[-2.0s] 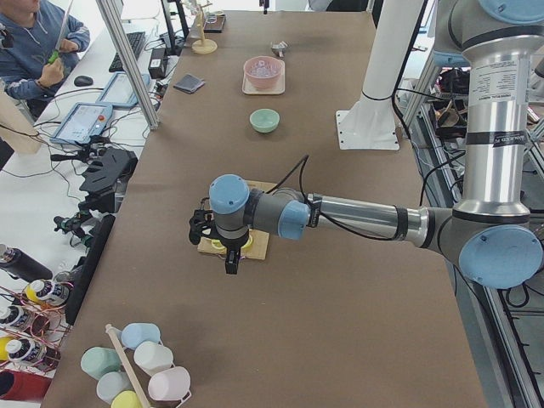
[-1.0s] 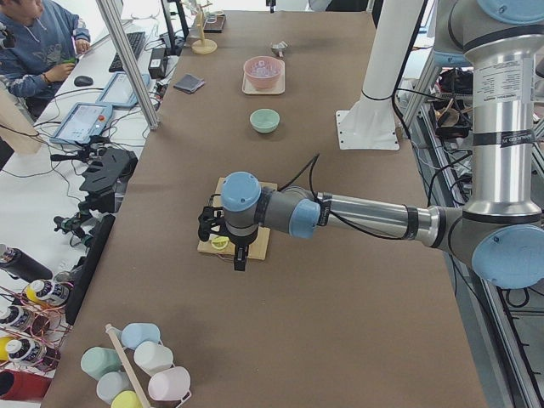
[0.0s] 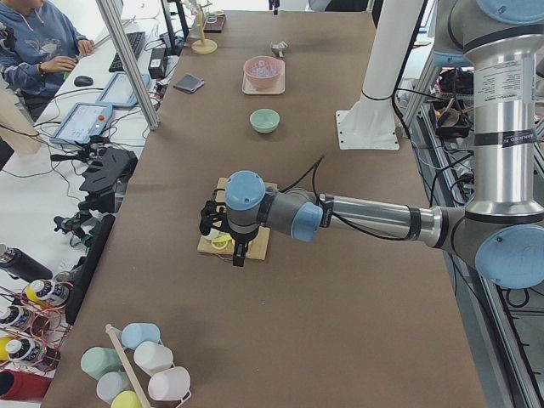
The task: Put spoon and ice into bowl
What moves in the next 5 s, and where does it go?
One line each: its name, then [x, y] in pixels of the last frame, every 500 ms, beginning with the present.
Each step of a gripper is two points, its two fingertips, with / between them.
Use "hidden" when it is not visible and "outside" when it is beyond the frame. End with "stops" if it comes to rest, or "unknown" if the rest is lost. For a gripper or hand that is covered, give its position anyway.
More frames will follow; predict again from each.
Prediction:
white spoon: hidden hidden [251, 194] [251, 194] [251, 194] [251, 194] [252, 190] [255, 180] [257, 161] [258, 138] [258, 120]
robot's left gripper: [240, 259]/[246, 231] [233, 231]/[241, 206] [226, 194]/[236, 177] [238, 184]/[248, 173] [236, 191]/[249, 184] [240, 192]/[252, 185] [244, 193]/[254, 187] [248, 184]/[249, 183] [250, 137]/[251, 136] [260, 114]/[260, 113] [258, 115]/[260, 110]
robot's right gripper: [276, 15]/[272, 11] [273, 17]/[270, 13] [268, 32]/[264, 28] [264, 44]/[260, 41] [264, 51]/[259, 48] [265, 53]/[259, 49] [265, 55]/[260, 52] [265, 55]/[260, 52] [265, 56]/[260, 52] [266, 61]/[260, 56] [266, 64]/[261, 59]

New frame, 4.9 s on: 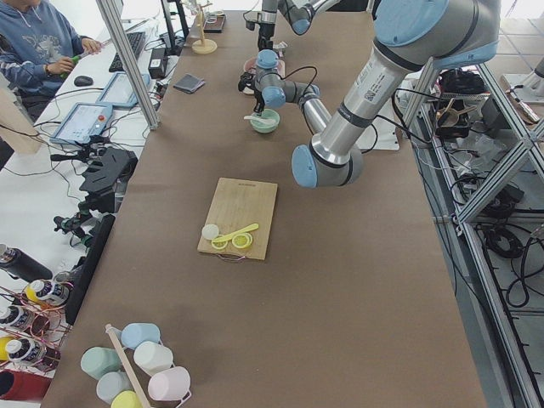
clear ice cube: hidden hidden hidden hidden hidden [261, 74] [270, 105] [268, 114] [266, 123] stops
robot's left gripper: [259, 114]/[261, 112] [251, 114]/[258, 100] [246, 114]/[253, 100] [244, 117]/[252, 102] [238, 116]/[245, 101] [229, 139]/[238, 122] [224, 161]/[235, 143] [224, 167]/[234, 149] [225, 172]/[235, 154] [221, 207]/[232, 188] [216, 264]/[227, 240]
robot's right gripper: [266, 63]/[261, 58] [265, 64]/[260, 59] [264, 64]/[260, 59] [264, 65]/[263, 63] [263, 64]/[261, 62] [261, 76]/[259, 74] [272, 107]/[271, 105] [274, 115]/[272, 110] [269, 95]/[267, 89] [261, 49]/[258, 44] [266, 21]/[261, 14]

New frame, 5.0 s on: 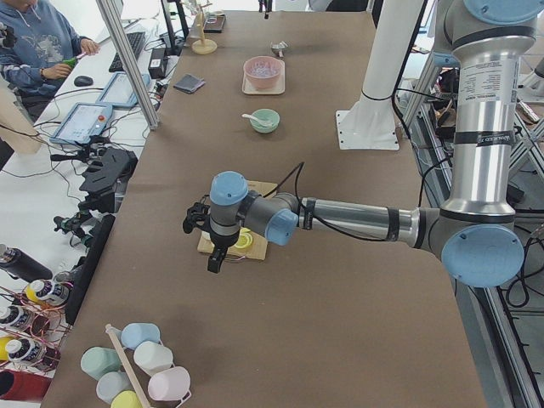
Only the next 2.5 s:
robot's left gripper: [216, 268]/[228, 243] [221, 289]/[233, 262] [219, 288]/[230, 261] stops
robot's right gripper: [266, 19]/[261, 13] [270, 11]/[264, 4] stops

